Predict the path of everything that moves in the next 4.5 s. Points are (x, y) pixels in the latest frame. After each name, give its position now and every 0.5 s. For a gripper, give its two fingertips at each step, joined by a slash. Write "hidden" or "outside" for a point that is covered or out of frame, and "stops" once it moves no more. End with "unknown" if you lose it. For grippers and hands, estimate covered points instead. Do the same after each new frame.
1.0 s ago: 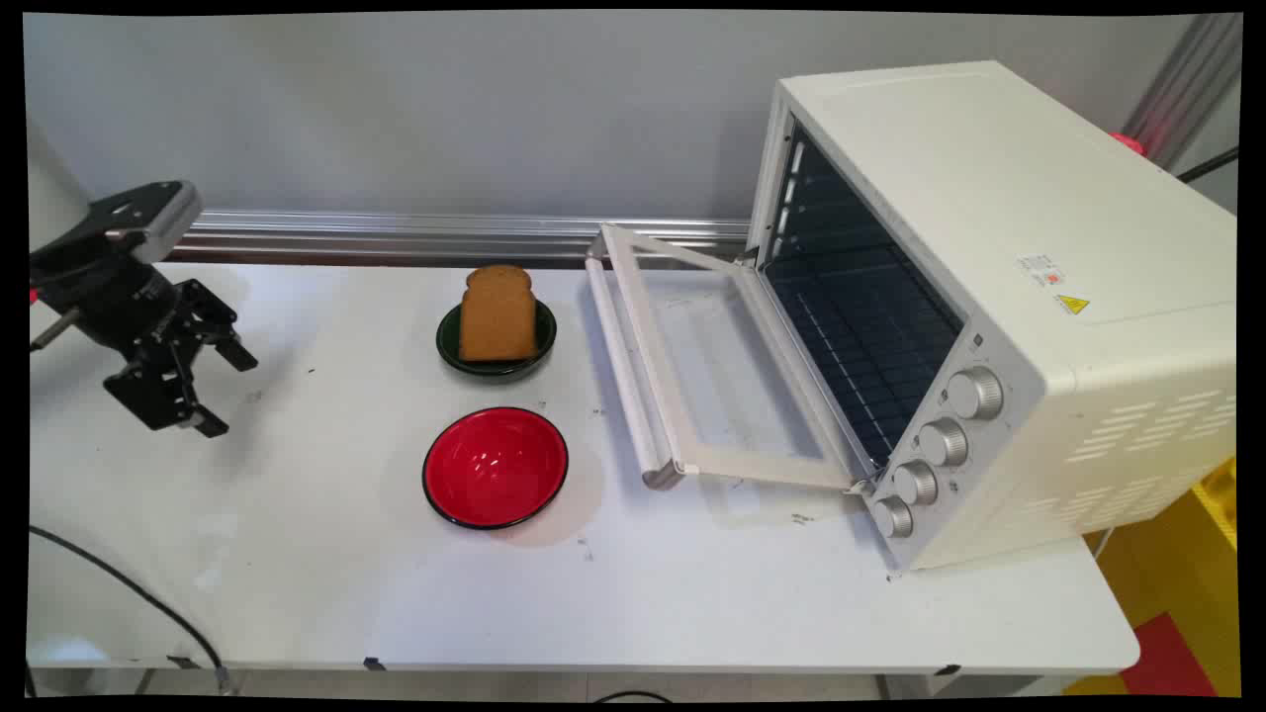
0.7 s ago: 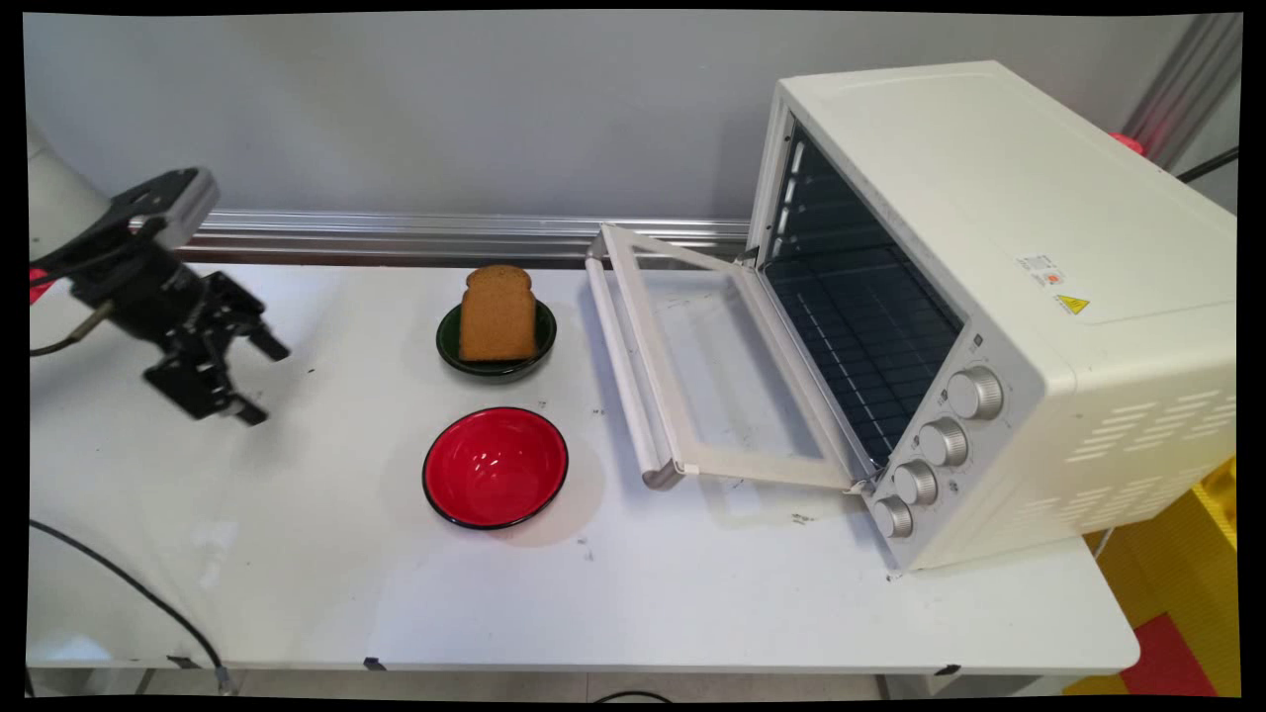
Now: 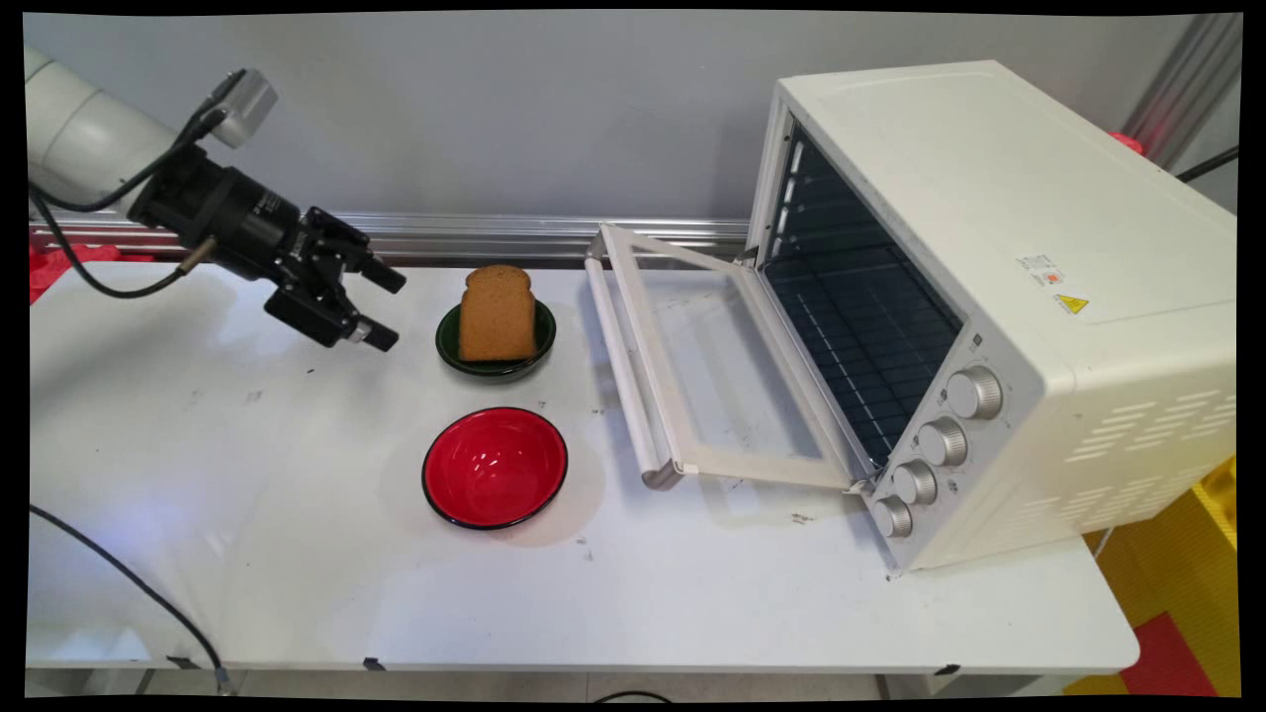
white oven door with glass window: (716, 354) (716, 354) (716, 354) (716, 354) (716, 354) (716, 354) (716, 354) (721, 347) (741, 328) (766, 312)
black robot gripper: (402, 285)/(392, 342) (432, 297)/(428, 319) (481, 309)/(477, 320) (537, 355)/(531, 365) (566, 364)/(560, 374) (588, 365)/(583, 375) (610, 366)/(606, 376) (628, 353)/(623, 363) (663, 313)/(659, 323) (690, 279)/(686, 289)

